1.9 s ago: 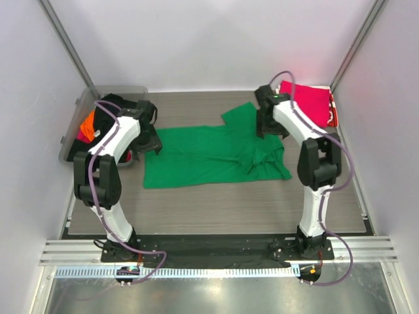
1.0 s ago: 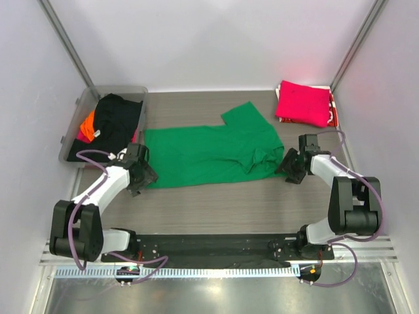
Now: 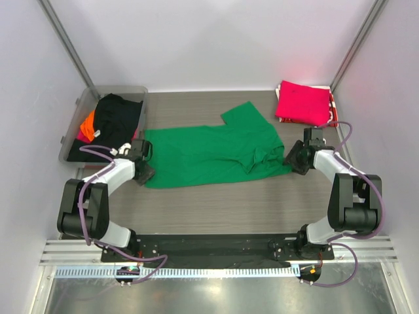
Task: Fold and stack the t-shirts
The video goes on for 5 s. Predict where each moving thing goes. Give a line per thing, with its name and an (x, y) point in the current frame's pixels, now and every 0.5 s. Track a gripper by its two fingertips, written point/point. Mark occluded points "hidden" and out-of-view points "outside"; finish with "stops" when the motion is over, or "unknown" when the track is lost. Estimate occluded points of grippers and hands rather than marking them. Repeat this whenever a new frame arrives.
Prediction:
green t-shirt: (219, 152) (219, 152) (217, 139) (215, 163) (213, 180) (214, 180) (221, 178) (232, 176) stops
robot's left gripper: (145, 181)/(149, 177) (148, 177)/(148, 177) (136, 156)/(136, 156) (136, 201)/(136, 201) (122, 194)/(137, 176) (137, 175)/(153, 165) (145, 175)/(161, 166) (137, 168)/(155, 161) (123, 177)/(143, 170) (123, 176)/(143, 169) (139, 162)/(156, 157)
robot's right gripper: (285, 164)/(293, 170) (287, 163)/(287, 164) (295, 143)/(295, 143) (288, 192)/(288, 192) (283, 169)/(295, 183) (239, 149)/(253, 155) (263, 155)/(276, 163) (254, 128)/(268, 134) (257, 123)/(270, 127) (259, 123)/(266, 124) (260, 126)/(260, 126)

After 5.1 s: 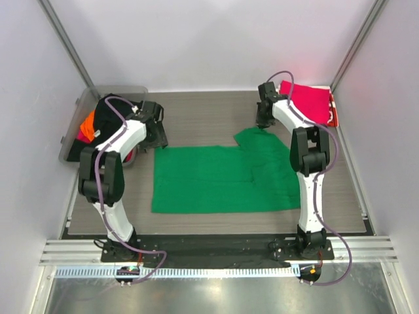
green t-shirt: (232, 176) (232, 176) (232, 176) (230, 180) (228, 185) (229, 188) (229, 188) (229, 188) (229, 188) (229, 188) (224, 177)
robot's left gripper: (147, 152)/(162, 147) (153, 150)/(163, 147) (159, 149)/(159, 149) (152, 155)/(152, 155) (154, 157)/(154, 157) (138, 186)/(153, 179) (141, 180)/(155, 173) (138, 183)/(152, 176) (138, 186)/(152, 179) (161, 179)/(174, 175) (169, 190)/(182, 188)
robot's right gripper: (261, 127)/(261, 127) (261, 120)/(261, 120) (262, 125)/(262, 125) (275, 136)/(275, 136) (287, 158)/(287, 158) (286, 174)/(300, 186) (259, 160)/(270, 166) (253, 179)/(259, 181) (246, 194)/(250, 196) (265, 179)/(272, 183) (250, 152)/(257, 155)

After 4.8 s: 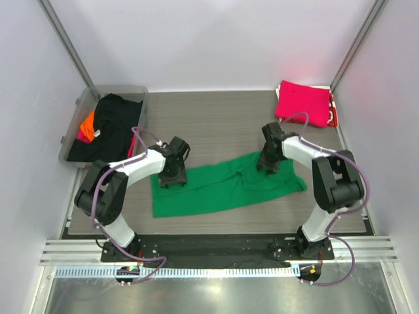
green t-shirt: (227, 184) (217, 162) (224, 160) (224, 160) (224, 160) (224, 160) (224, 160) (224, 160) (224, 160) (224, 160) (222, 144)
robot's left gripper: (169, 187)/(182, 185) (195, 206)/(208, 202) (221, 207)/(235, 203) (190, 187)/(207, 184) (184, 204)/(198, 202) (193, 208)/(206, 205) (198, 213)/(210, 211) (200, 213)/(211, 211) (201, 215)/(213, 214) (208, 216)/(208, 216) (203, 179)/(204, 179)
robot's right gripper: (260, 170)/(266, 173) (225, 121)/(231, 124) (213, 114)/(221, 119) (223, 109)/(234, 115) (246, 191)/(255, 193) (250, 216)/(259, 219) (245, 212)/(255, 214) (243, 211)/(257, 216) (243, 210)/(253, 214) (250, 216)/(250, 216) (249, 179)/(249, 179)

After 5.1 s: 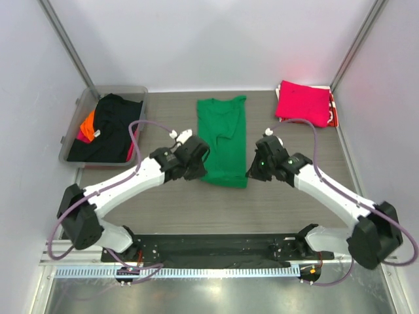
robot's left gripper: (202, 173)/(202, 173) (200, 147)/(200, 147) (202, 143)/(203, 142) (193, 129)/(205, 125) (197, 144)/(206, 142) (207, 149)/(214, 147) (196, 133)/(204, 131) (182, 155)/(194, 151) (188, 175)/(199, 171) (193, 174)/(201, 171) (200, 173)/(200, 172)
robot's right gripper: (249, 175)/(249, 175) (244, 144)/(244, 144) (243, 143)/(243, 143) (233, 121)/(251, 129) (233, 134)/(242, 138) (230, 142)/(232, 143) (235, 127)/(243, 130) (245, 150)/(259, 155) (243, 172)/(253, 176) (242, 173)/(246, 174) (243, 174)/(243, 174)

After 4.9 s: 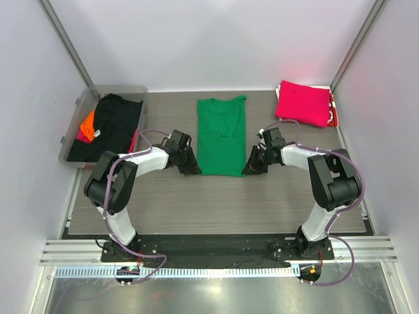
green t-shirt: (221, 137) (224, 145) (223, 168) (221, 167) (220, 165) (223, 159) (223, 159) (221, 162) (209, 169) (206, 171) (206, 171)
robot's left gripper: (199, 173)/(201, 172) (202, 176)/(202, 176) (198, 192)/(198, 192) (191, 163)/(191, 163) (192, 147)/(192, 147) (187, 131)/(196, 127) (180, 147)/(190, 143) (209, 172)/(215, 171) (186, 179)/(199, 179) (169, 158)/(187, 159) (149, 179)/(167, 179)
robot's right gripper: (243, 174)/(244, 174) (248, 181)/(248, 181) (256, 190)/(256, 190) (251, 161)/(251, 161) (247, 147)/(248, 147) (238, 125)/(255, 129) (246, 153)/(260, 158) (242, 167)/(247, 169) (239, 176)/(254, 183) (230, 157)/(244, 162) (231, 160)/(232, 160)

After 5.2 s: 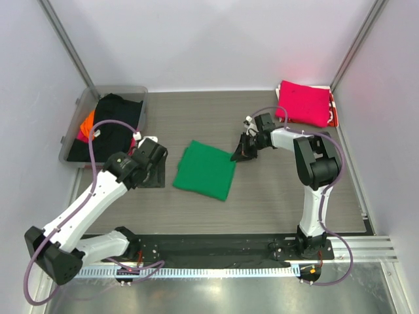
green t-shirt: (206, 171) (240, 148) (274, 116) (286, 99) (296, 94) (305, 94) (307, 90) (291, 88) (289, 97) (298, 100) (303, 96)
robot's right gripper: (233, 160)/(233, 161) (260, 132)/(260, 132) (290, 95)/(291, 95) (301, 76)/(302, 76) (307, 74)/(307, 74) (323, 68)/(323, 68) (315, 72)/(315, 72) (297, 65)/(298, 65) (307, 77)/(307, 77) (318, 91)/(318, 91) (326, 80)/(327, 80)

